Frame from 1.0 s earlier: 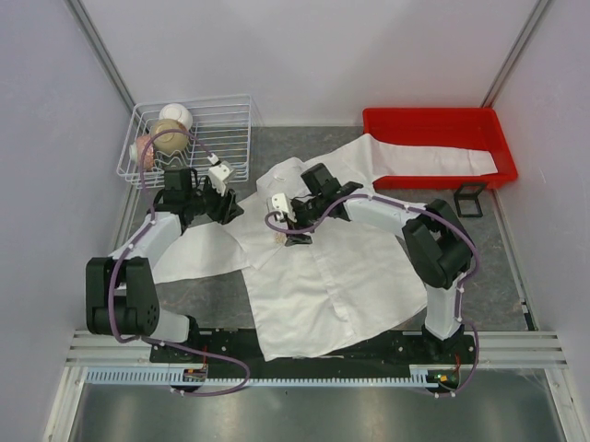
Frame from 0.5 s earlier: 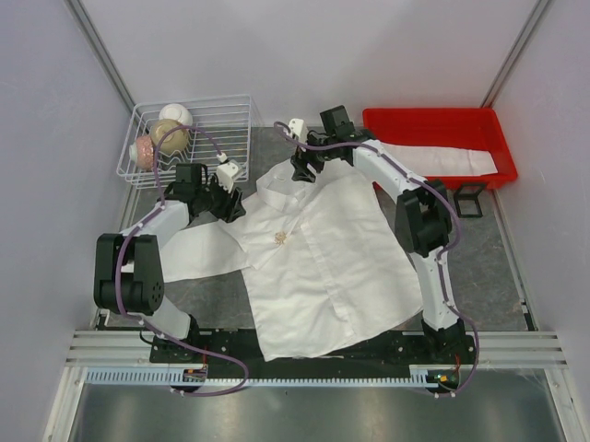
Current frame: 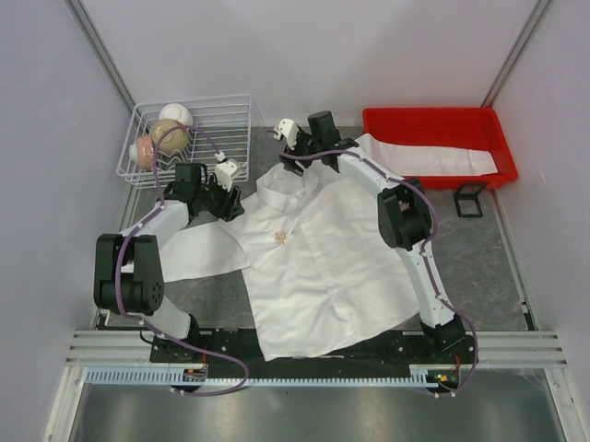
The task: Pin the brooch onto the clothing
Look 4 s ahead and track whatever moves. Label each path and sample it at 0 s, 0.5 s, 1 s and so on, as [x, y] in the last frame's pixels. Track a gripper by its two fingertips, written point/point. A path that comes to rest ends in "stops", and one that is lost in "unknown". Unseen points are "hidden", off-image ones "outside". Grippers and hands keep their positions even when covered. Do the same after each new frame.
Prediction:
white shirt: [318, 253] [318, 253] [316, 249] [315, 245] stops
gold brooch: [280, 238] [280, 238] [275, 229] [270, 220] [266, 215] [266, 215] [266, 215] stops
robot's left gripper: [233, 203]/[243, 211] [229, 202]/[240, 210] [224, 202]/[235, 209] [210, 201]/[223, 206] [202, 202]/[215, 206] [198, 221]/[209, 225] [191, 230]/[199, 232] [185, 229]/[199, 233] [183, 164]/[209, 175]
robot's right gripper: [285, 168]/[293, 149] [278, 177]/[279, 158] [281, 166]/[281, 166] [289, 138]/[289, 138] [294, 156]/[303, 140] [301, 143]/[315, 118] [344, 232]/[353, 211] [348, 243]/[359, 223] [325, 176]/[345, 155]

